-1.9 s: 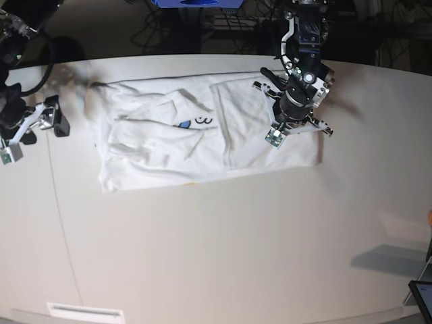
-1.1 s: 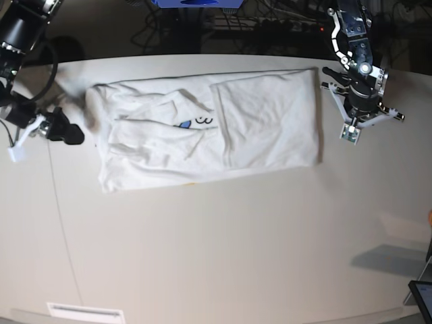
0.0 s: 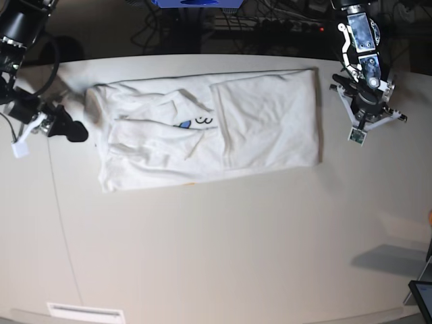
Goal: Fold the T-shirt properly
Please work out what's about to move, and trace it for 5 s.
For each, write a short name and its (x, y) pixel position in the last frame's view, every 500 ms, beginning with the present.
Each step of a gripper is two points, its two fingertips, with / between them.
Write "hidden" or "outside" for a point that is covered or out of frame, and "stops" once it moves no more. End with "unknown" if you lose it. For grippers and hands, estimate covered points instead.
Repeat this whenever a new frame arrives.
white T-shirt: (206, 128) (206, 128) (206, 128) (203, 130) (198, 130) stops
robot's left gripper: (363, 114)/(363, 113) (341, 132)/(341, 132) (318, 145)/(318, 145) (306, 158)/(306, 158) (333, 169)/(333, 169) (368, 134)/(368, 134) (337, 135)/(337, 135) (326, 135)/(325, 135) (327, 135)/(327, 135) (325, 134)/(324, 134) (323, 135)/(323, 135)
robot's right gripper: (83, 139)/(71, 133) (83, 139)/(71, 133) (83, 139)/(71, 133) (83, 138)/(71, 132) (83, 137)/(71, 131) (83, 137)/(72, 131) (83, 137)/(71, 131) (82, 136)/(70, 130) (101, 136)/(88, 131) (105, 132)/(93, 127) (108, 130)/(98, 126)

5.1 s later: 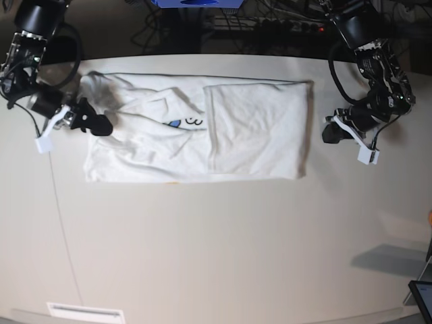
white T-shirt: (197, 129) (197, 129) (197, 129) (198, 128) (199, 126) (194, 127) (190, 130) (185, 132) (184, 134) (189, 135) (194, 137)
robot's left gripper: (323, 135)/(323, 135) (320, 133)/(320, 133) (321, 134)/(320, 134) (321, 134)/(321, 134) (321, 135)/(321, 135) (305, 133)/(305, 133) (272, 133)/(272, 133) (267, 133)/(267, 133) (267, 133)/(267, 133) (257, 132)/(257, 132) (262, 132)/(262, 132)
robot's right gripper: (109, 130)/(99, 126) (112, 133)/(104, 127) (111, 138)/(104, 130) (125, 128)/(117, 120) (126, 125)/(119, 118) (116, 128)/(115, 126) (97, 135)/(95, 134) (99, 139)/(97, 138) (124, 137)/(121, 136) (141, 142)/(139, 141) (134, 148)/(132, 147)

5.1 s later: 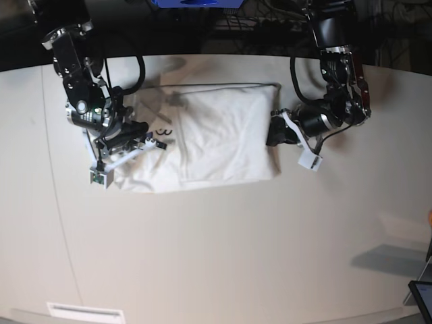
white T-shirt: (194, 138) (195, 145) (192, 157) (184, 167) (193, 169) (189, 167) (189, 166) (191, 165) stops
robot's left gripper: (263, 133)/(263, 132) (266, 133)/(266, 133) (265, 140)/(265, 140) (243, 156)/(243, 156) (240, 160)/(240, 160) (232, 157)/(232, 157) (235, 158)/(235, 158) (236, 157)/(236, 157) (237, 158)/(237, 158) (258, 158)/(258, 158) (311, 133)/(311, 133)
robot's right gripper: (134, 151)/(131, 150) (132, 169)/(129, 168) (126, 190)/(122, 189) (130, 195)/(127, 194) (159, 191)/(156, 191) (182, 177)/(179, 177) (189, 174)/(186, 175) (214, 166)/(211, 167) (243, 137)/(217, 149) (218, 167)/(193, 174) (153, 173)/(152, 173)

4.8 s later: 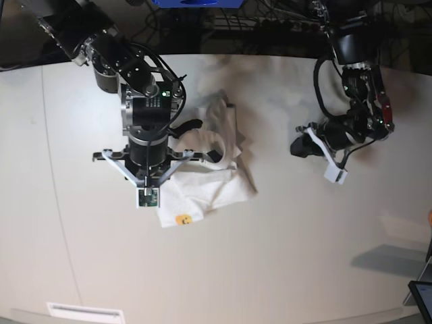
robot's left gripper: (291, 147)/(291, 147) (332, 130)/(332, 130) stops
robot's right gripper: (149, 190)/(148, 190) (143, 175)/(143, 175) (150, 169)/(149, 169) (161, 165)/(160, 165) (183, 173)/(182, 173) (202, 174)/(201, 174) (211, 177)/(211, 177) (228, 176)/(227, 176) (227, 190)/(227, 190) (206, 149)/(205, 149) (222, 118)/(221, 118)

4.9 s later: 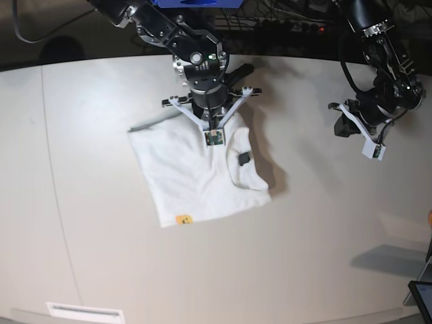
white T-shirt: (199, 163) (200, 162) (200, 162) (200, 161) (203, 158) (203, 158) (203, 159) (205, 160) (211, 162) (226, 167) (226, 182)
robot's left gripper: (334, 128)/(334, 128) (334, 128)/(334, 128) (331, 122)/(331, 122) (332, 123)/(331, 123) (335, 141)/(335, 141) (276, 145)/(276, 145) (218, 132)/(218, 132) (222, 116)/(222, 116) (236, 124)/(236, 123) (283, 151)/(282, 151) (280, 187)/(279, 187)
robot's right gripper: (216, 123)/(215, 123) (231, 109)/(231, 109) (226, 149)/(226, 149) (213, 123)/(213, 123) (224, 146)/(223, 146) (136, 176)/(135, 176) (104, 173)/(104, 173) (99, 160)/(99, 160) (99, 156)/(99, 156) (99, 154)/(99, 154) (99, 158)/(98, 158)

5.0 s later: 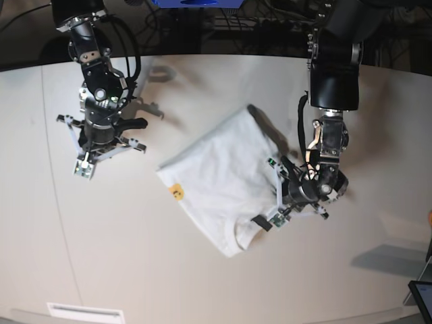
white T-shirt: (226, 182) (187, 190) (162, 181) (156, 177) (155, 175) (153, 168) (153, 159) (153, 148) stops
robot's left gripper: (280, 187)/(279, 187) (237, 209)/(237, 209) (190, 215)/(190, 215) (243, 255)/(243, 255) (322, 159)/(322, 158) (332, 135)/(332, 135) (334, 136)/(334, 136) (306, 161)/(305, 161) (172, 133)/(172, 133) (176, 128)/(176, 128) (173, 125)/(172, 125)
robot's right gripper: (99, 158)/(98, 158) (94, 158)/(94, 158) (95, 158)/(94, 158) (96, 160)/(95, 160) (144, 179)/(144, 179) (156, 144)/(156, 144) (149, 115)/(149, 115) (143, 141)/(143, 141) (114, 138)/(113, 138) (88, 133)/(88, 133) (116, 130)/(115, 130)

